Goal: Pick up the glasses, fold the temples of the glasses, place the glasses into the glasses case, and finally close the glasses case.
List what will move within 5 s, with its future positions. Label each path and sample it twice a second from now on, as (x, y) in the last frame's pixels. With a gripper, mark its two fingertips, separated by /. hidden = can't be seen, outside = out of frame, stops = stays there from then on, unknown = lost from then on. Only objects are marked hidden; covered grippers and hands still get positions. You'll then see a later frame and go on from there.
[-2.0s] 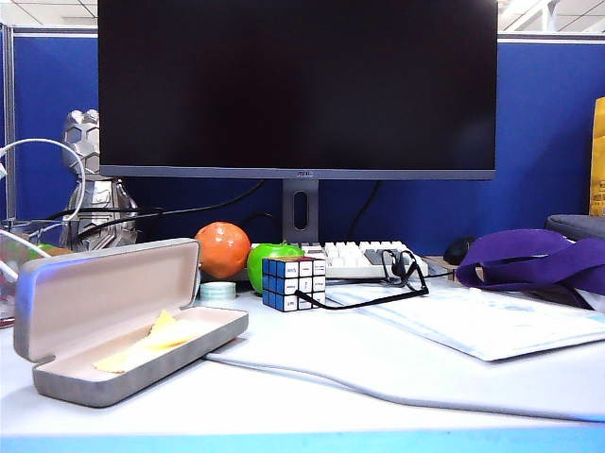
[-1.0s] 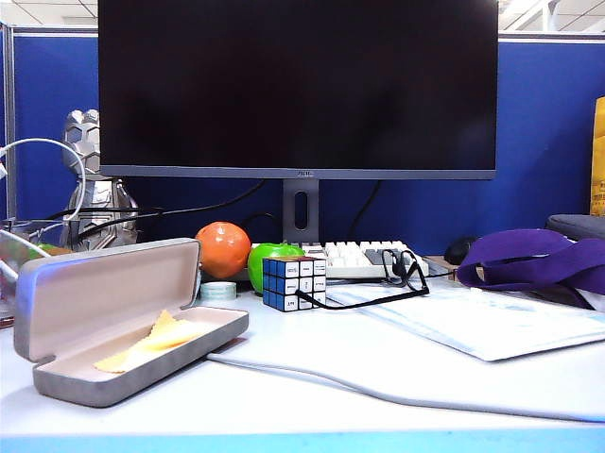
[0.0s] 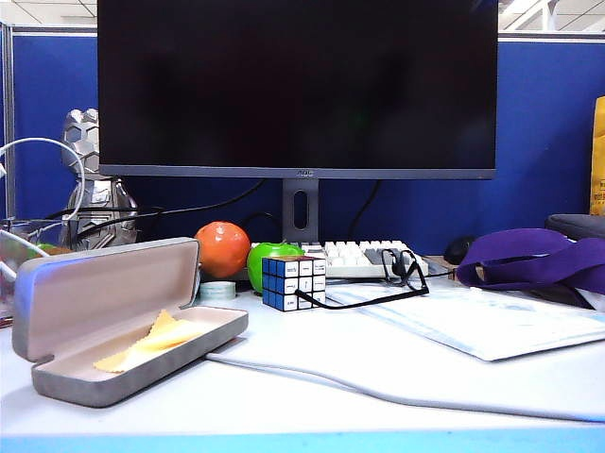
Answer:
black-framed glasses: (378, 280) (378, 280) (378, 280) (382, 277) (380, 229) (306, 87) (267, 30) (257, 9) hidden hidden hidden
robot's right gripper: (474, 10)/(475, 11) (406, 181)/(408, 182) (387, 233)/(412, 237) (383, 258)/(408, 262) (381, 255)/(387, 257) (312, 102)/(315, 108) (266, 31)/(268, 39) (225, 16)/(227, 26) outside outside outside

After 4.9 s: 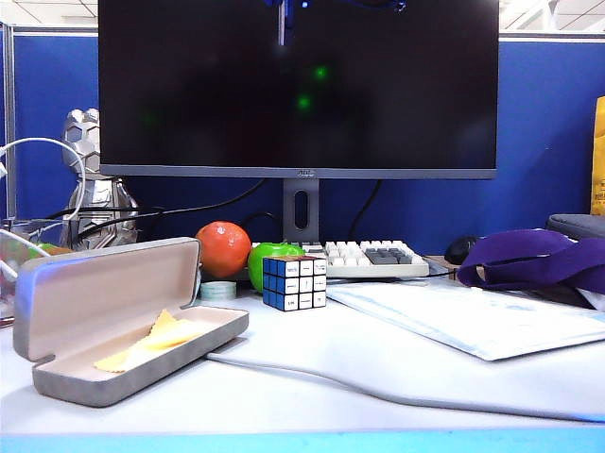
black-framed glasses: hidden (284, 52) (321, 125) (319, 144) (277, 101) (281, 80) (349, 173) (362, 284) (356, 292) (341, 304) (343, 302)
Rubik's cube: (294, 283) (294, 283) (294, 283) (294, 283) (294, 283) (294, 283) (294, 283) (294, 283) (287, 283) (281, 283) (281, 283)
robot's right gripper: outside (282, 66)/(285, 73) (347, 187)/(353, 189) (315, 165)/(320, 171) (256, 126)/(261, 133) (258, 72)/(263, 79) (351, 197)/(358, 197) (364, 294)/(385, 298) (361, 289)/(369, 290) (369, 179)/(375, 181) (348, 309)/(362, 310)

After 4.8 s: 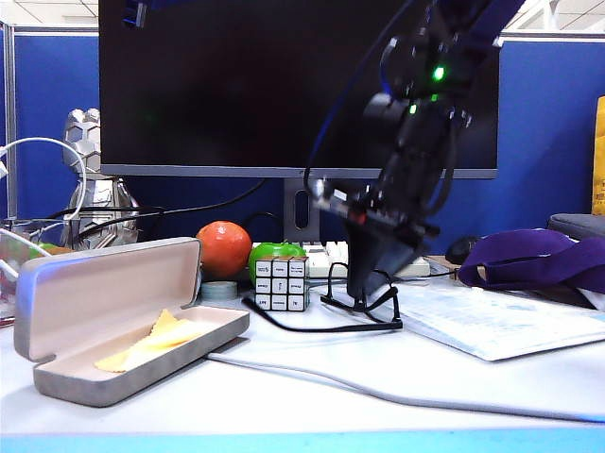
black-framed glasses: (344, 302) (342, 303) (338, 249) (323, 137) (298, 83) (288, 59) (289, 24) (276, 16) hidden hidden hidden
robot's right gripper: (350, 286)/(365, 289) (344, 307)/(358, 308) (341, 305)/(350, 307) (323, 135)/(328, 140) (279, 97)/(283, 104) (269, 65)/(275, 72) (280, 36)/(285, 42) (256, 19)/(262, 26) outside outside (286, 1)/(292, 8)

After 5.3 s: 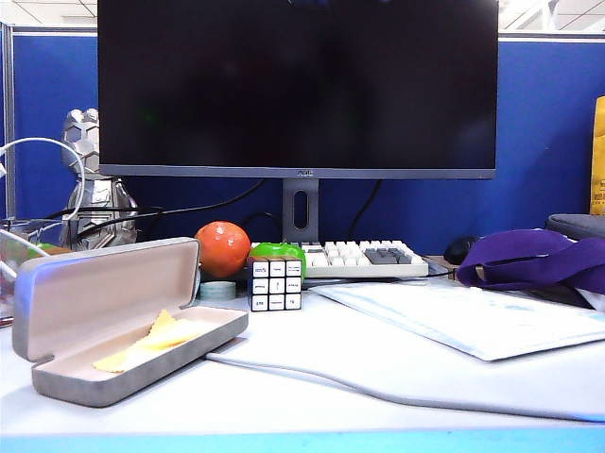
black-framed glasses: hidden hidden (298, 8) (312, 46) (338, 135) (283, 193) (230, 246) (183, 275) (181, 281) (195, 290) (292, 281)
gray glasses case: (128, 323) (128, 323) (128, 323) (128, 323) (128, 323) (128, 323) (128, 323) (117, 317) (112, 315) (121, 314) (121, 321)
robot's left gripper: outside outside outside outside (189, 29)/(189, 29) (187, 51)/(187, 51) (182, 34)/(182, 34) (173, 8)/(173, 8) outside stops
robot's right gripper: outside outside outside (306, 38)/(311, 42) (330, 147)/(334, 150) (276, 200)/(285, 207) (243, 241)/(253, 249) (171, 277)/(180, 286) (176, 294)/(186, 302) (192, 302)/(203, 309) (287, 296)/(298, 299)

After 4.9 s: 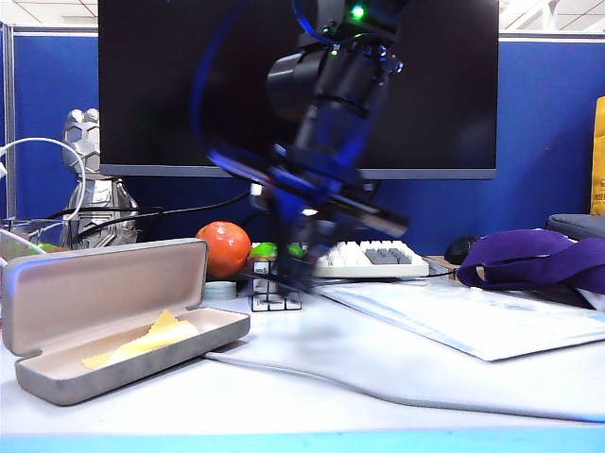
black-framed glasses: (282, 280) (330, 300) (342, 332) (343, 334) (352, 306) (264, 234) (256, 243) (220, 289) (241, 310) (268, 306) (306, 290)
gray glasses case: (121, 321) (121, 321) (121, 321) (121, 321) (121, 321) (121, 321) (121, 321) (122, 321) (163, 309) (185, 308) (183, 310)
robot's left gripper: outside outside outside outside outside outside outside (147, 9)/(147, 9) (111, 82)/(111, 82) (159, 145)/(159, 145) (185, 192)/(185, 192)
robot's right gripper: (266, 292)/(278, 296) (311, 297)/(352, 288) (347, 237)/(380, 231) (311, 307)/(354, 311) (337, 331)/(343, 332) (250, 214)/(256, 220) (237, 218)/(243, 225) (167, 276)/(174, 282) (224, 299)/(231, 303) (249, 296)/(256, 301) (287, 283)/(295, 287)

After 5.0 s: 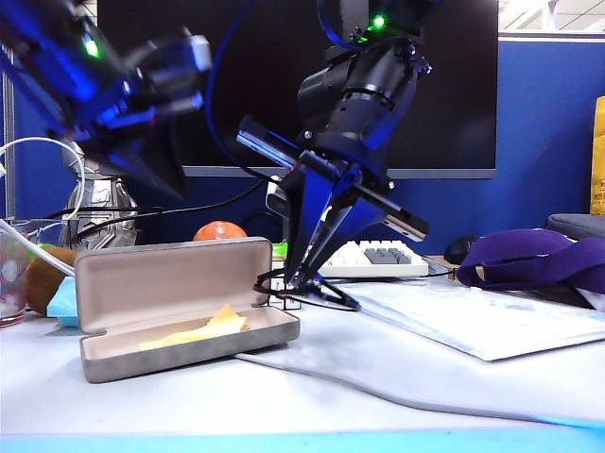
black-framed glasses: (306, 290) (295, 286) (287, 280) (275, 275) (231, 265) (239, 280) (238, 298) (224, 303) (219, 312) stops
gray glasses case: (183, 310) (194, 306) (206, 301) stops
robot's left gripper: (185, 192)/(185, 192) (204, 210)/(204, 210) (210, 209)/(210, 209) (196, 213)/(196, 213) (171, 212)/(171, 212) (172, 213)/(172, 213) (173, 212)/(173, 212) (172, 208)/(172, 208) (173, 202)/(173, 202) stops
robot's right gripper: (287, 283)/(295, 287) (280, 280)/(286, 283) (279, 277)/(284, 280) (267, 271)/(273, 275) (230, 254)/(235, 258) (224, 272)/(230, 276) (221, 288)/(227, 292) (205, 295)/(211, 299) (206, 308)/(211, 312) (192, 295)/(225, 317) (233, 279)/(267, 297)

